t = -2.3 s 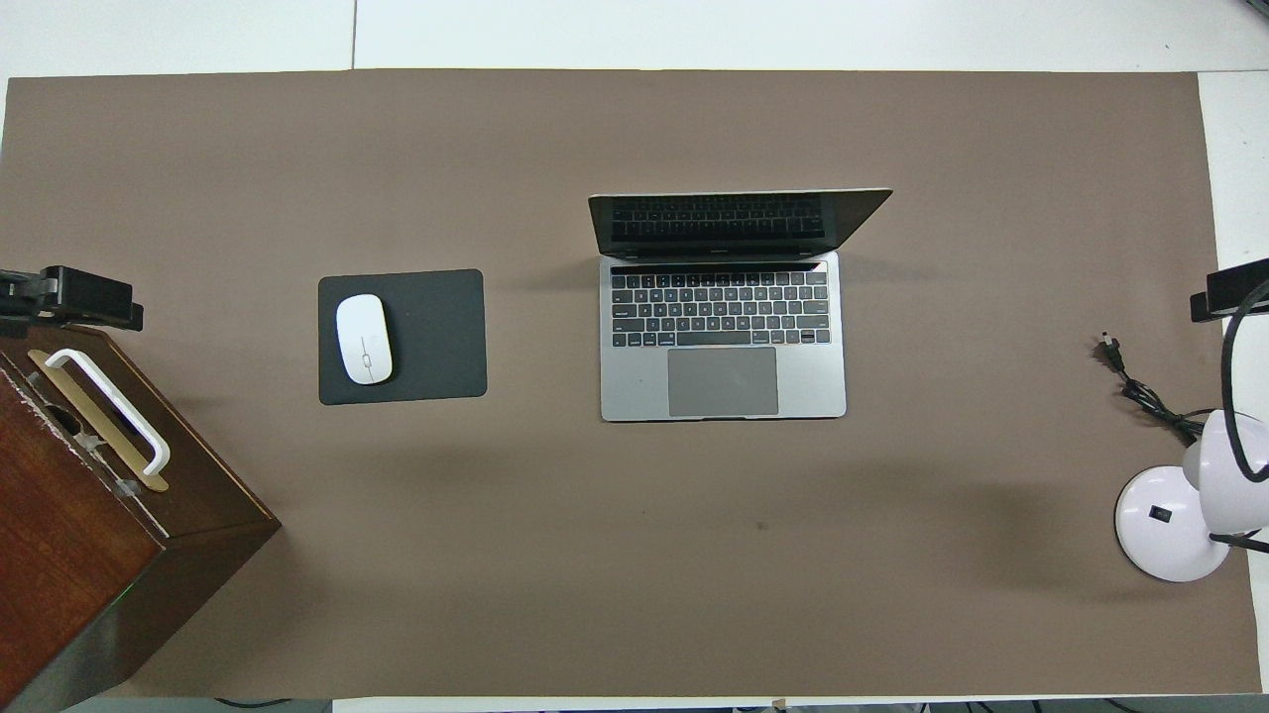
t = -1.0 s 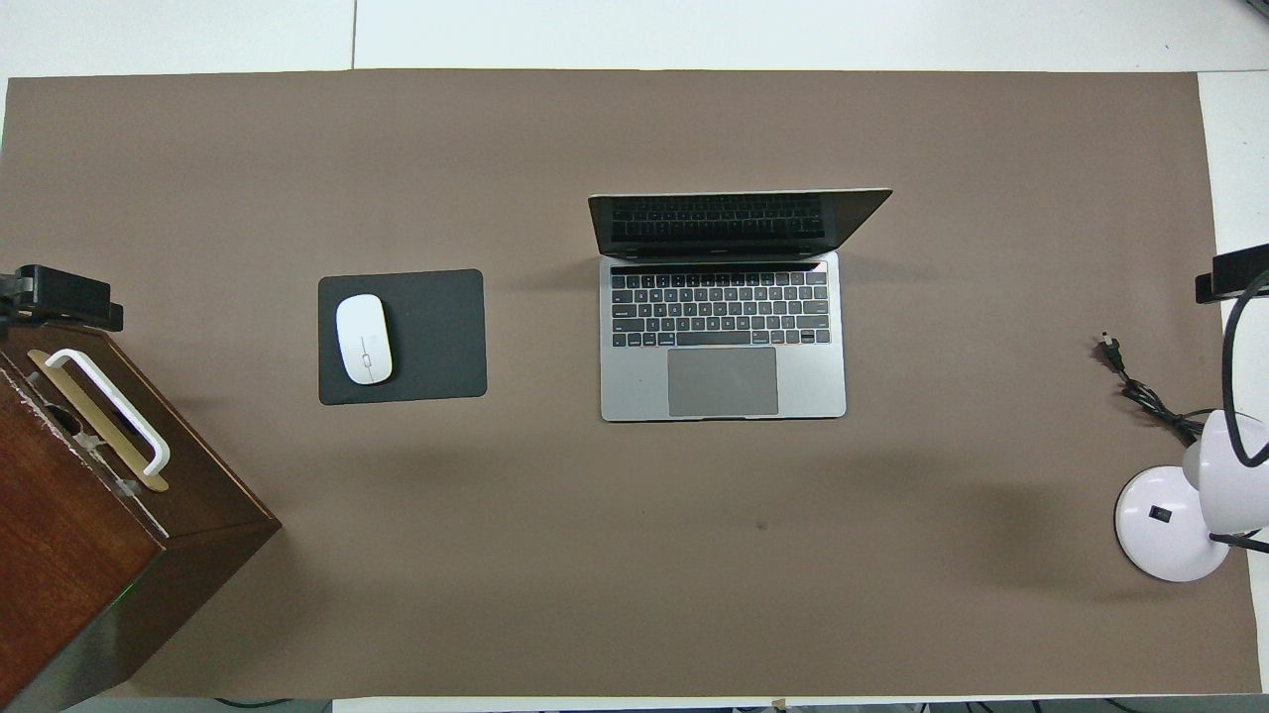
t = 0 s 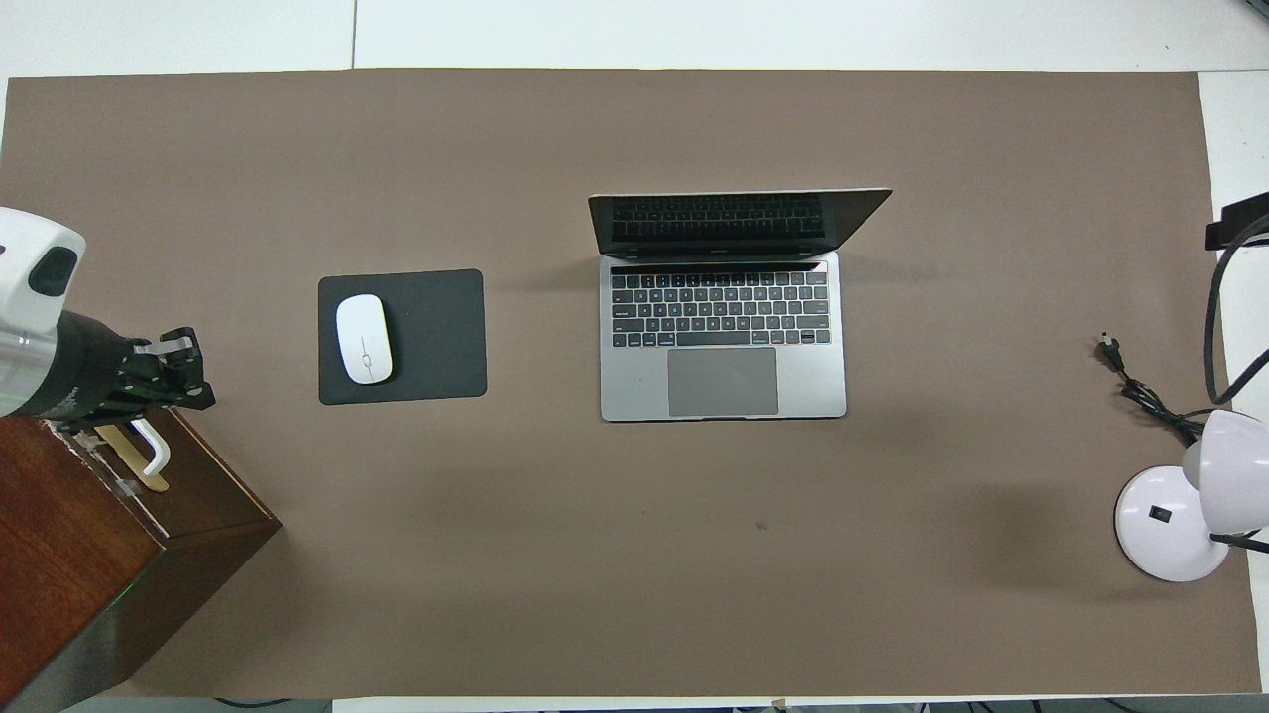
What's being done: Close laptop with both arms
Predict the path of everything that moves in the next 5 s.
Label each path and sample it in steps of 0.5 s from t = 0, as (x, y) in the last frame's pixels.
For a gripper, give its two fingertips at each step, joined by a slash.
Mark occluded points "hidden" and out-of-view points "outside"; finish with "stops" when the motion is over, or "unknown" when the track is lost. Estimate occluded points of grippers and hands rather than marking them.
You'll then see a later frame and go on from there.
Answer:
silver laptop: (728, 305) (728, 305) (728, 305) (728, 305) (728, 305) (728, 305) (728, 305) (728, 305) (728, 305) (726, 316) (725, 333)
robot's left gripper: (202, 393)/(201, 394) (284, 396)/(283, 397) (396, 399)/(396, 399) (469, 386)/(469, 387) (527, 367)/(528, 368) (561, 386)/(562, 386) (606, 386)/(607, 387) stops
robot's right gripper: outside/(1212, 238) (1246, 170)/(1245, 170) (1177, 113)/(1176, 113) (1049, 65)/(1049, 65) (917, 73)/(916, 73) (796, 103)/(796, 103) (764, 117)/(763, 117) (765, 131)/(764, 131) (748, 163)/(747, 163) (742, 215)/(741, 215) (740, 272)/(739, 272)

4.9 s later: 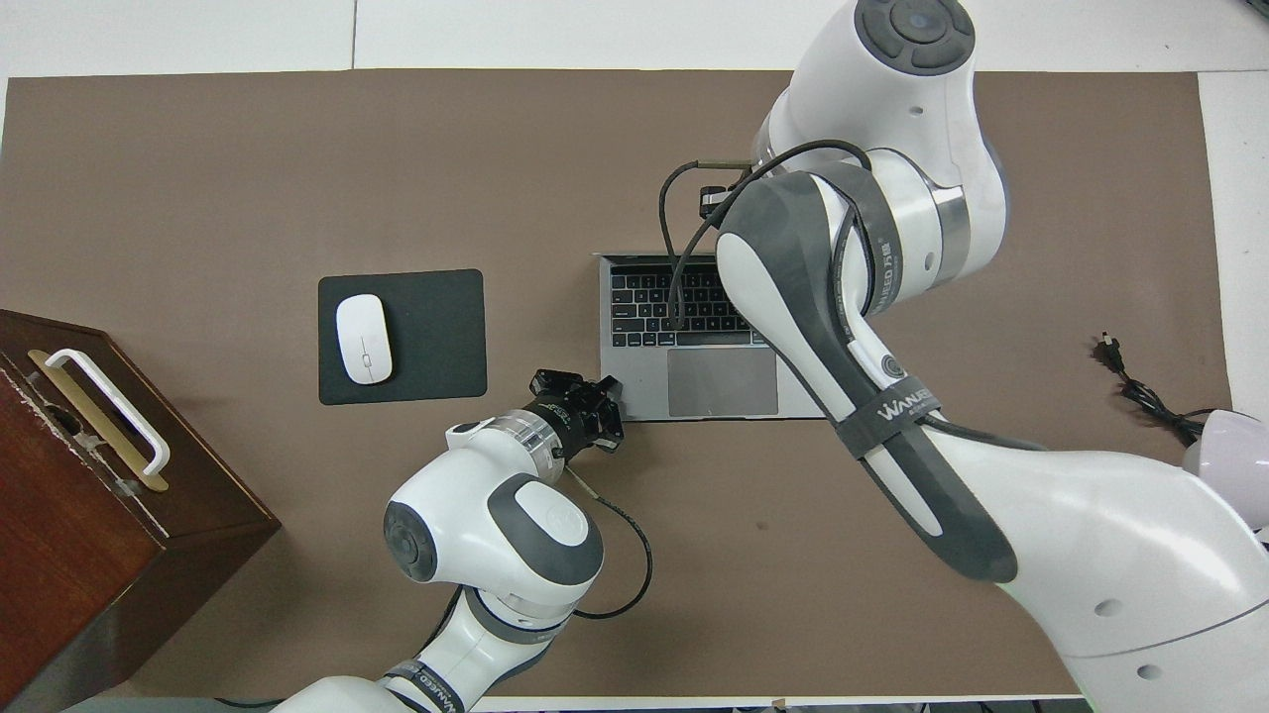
robot's left gripper: (610, 379)/(610, 379) (610, 379)/(610, 379) (610, 379)/(610, 380) (618, 386)/(619, 387) (618, 387)/(618, 387) (614, 394)/(614, 394) (611, 398)/(611, 399) (609, 400)/(610, 401) (609, 401)/(610, 401) (599, 401)/(600, 401) (575, 379)/(576, 380)
robot's right gripper: (740, 253)/(739, 253) (745, 307)/(744, 306) (741, 320)/(740, 320) (741, 326)/(741, 326) (741, 326)/(741, 326) (742, 324)/(741, 324) (754, 304)/(754, 304) stops

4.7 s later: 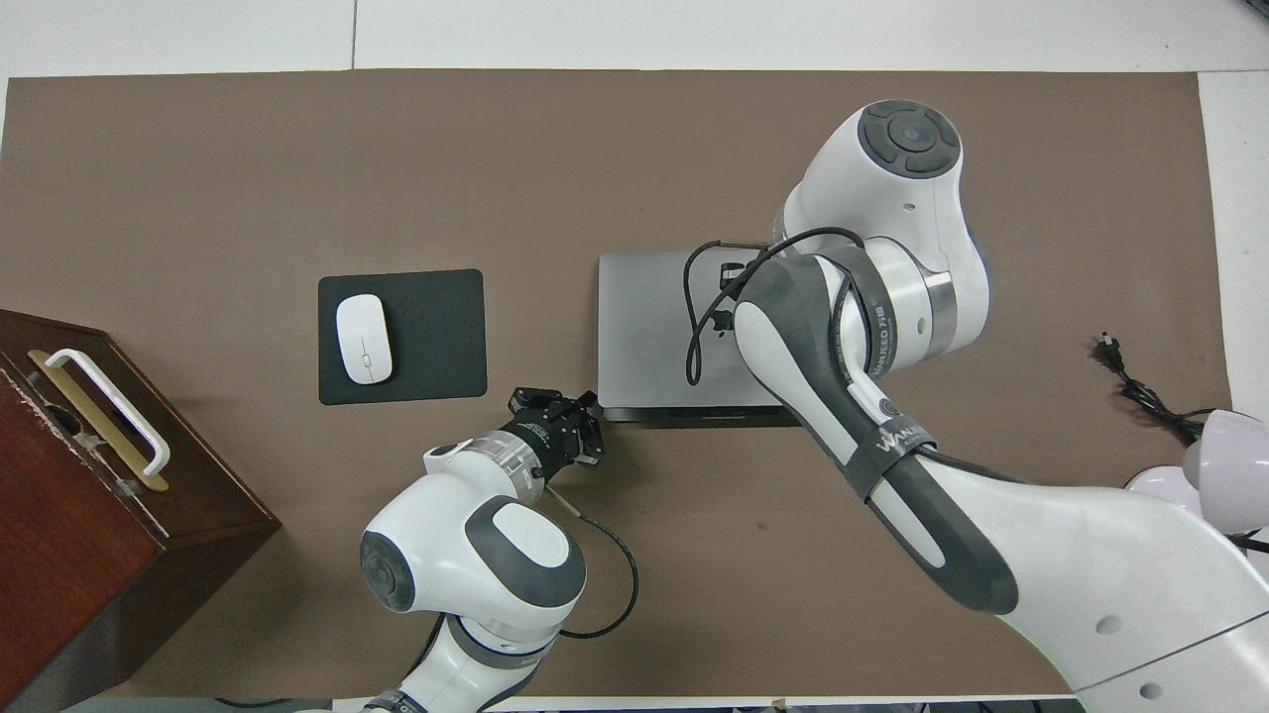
robot's left gripper: (587, 391)/(588, 392) (555, 362)/(555, 362) (487, 319)/(487, 320) (436, 272)/(437, 272) (350, 190)/(350, 190) (312, 147)/(312, 148) (318, 148)/(317, 148) (285, 207)/(284, 208) (181, 321)/(180, 321) (170, 345)/(111, 377) (160, 347)/(58, 391)
robot's right gripper: (758, 310)/(757, 310) (774, 293)/(773, 293) (933, 211)/(932, 211) (1124, 167)/(1123, 167) (1209, 184)/(1208, 184) (1245, 261)/(1218, 262) outside/(1172, 279) outside/(1180, 265) outside/(1173, 294) outside/(1164, 306) outside/(1163, 307)

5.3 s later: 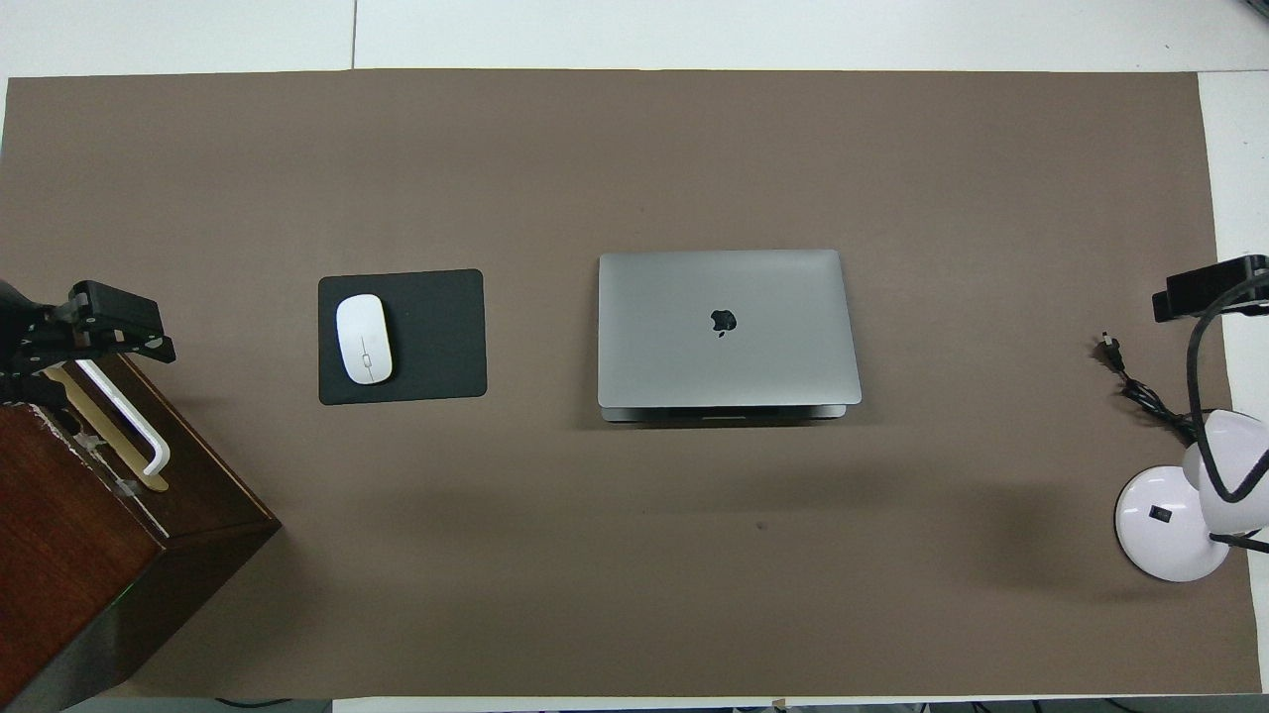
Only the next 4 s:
robot's left gripper: (162, 350)/(61, 393) (161, 327)/(61, 370) (160, 320)/(58, 355) (148, 297)/(42, 329) (160, 300)/(54, 327) (158, 298)/(52, 322) (150, 301)/(43, 319) (145, 302)/(37, 318) (139, 303)/(31, 315)

